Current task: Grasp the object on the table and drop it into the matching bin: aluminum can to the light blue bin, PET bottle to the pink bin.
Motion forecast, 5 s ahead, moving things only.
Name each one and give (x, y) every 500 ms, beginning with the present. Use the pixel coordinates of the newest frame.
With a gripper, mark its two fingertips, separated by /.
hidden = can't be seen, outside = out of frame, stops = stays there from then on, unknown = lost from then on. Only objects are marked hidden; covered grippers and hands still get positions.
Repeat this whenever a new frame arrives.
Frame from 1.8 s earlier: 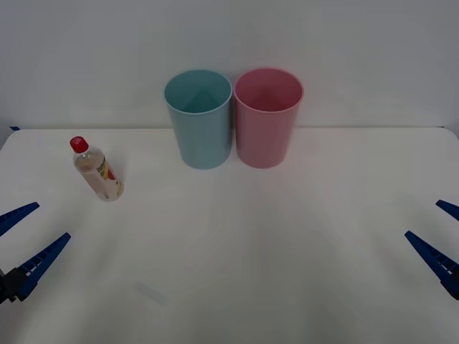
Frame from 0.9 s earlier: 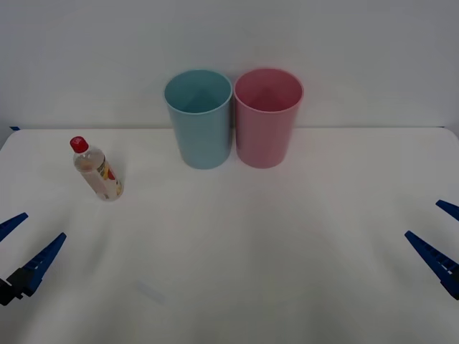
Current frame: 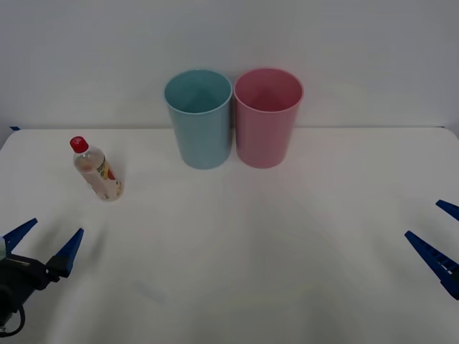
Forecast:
PET bottle with red cap: (98, 172) (98, 172) (98, 172) (98, 171) (97, 170) (97, 169) (100, 162) (102, 146) (109, 118) (132, 83) (155, 47)
robot's left gripper: (79, 230)/(36, 221) (96, 208)/(58, 202) (106, 187)/(70, 183) (114, 172)/(79, 169) (120, 166)/(85, 164) (108, 165)/(96, 164) (111, 163)/(103, 162) (115, 144)/(107, 143) (116, 118)/(108, 117) (122, 87)/(115, 86) (155, 43)/(148, 41)

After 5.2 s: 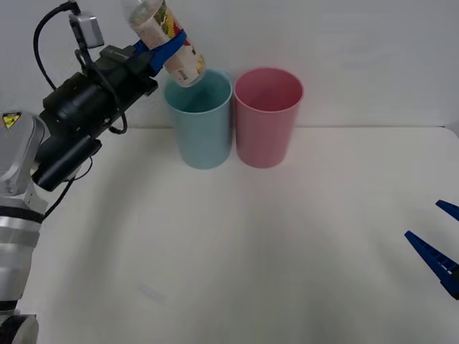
PET bottle with red cap: (164, 33) (217, 15) (261, 7) (278, 14) (272, 46) (273, 98) (269, 111) (266, 121) (263, 129) stops
robot's left gripper: (179, 29)/(171, 28) (236, 13)/(227, 9) (281, 17)/(272, 12) (290, 22)/(281, 17) (295, 28)/(268, 11) (282, 37)/(245, 15) (223, 50)/(189, 30) (150, 82)/(117, 59) (85, 119)/(52, 90) (41, 166)/(4, 132) (21, 193)/outside

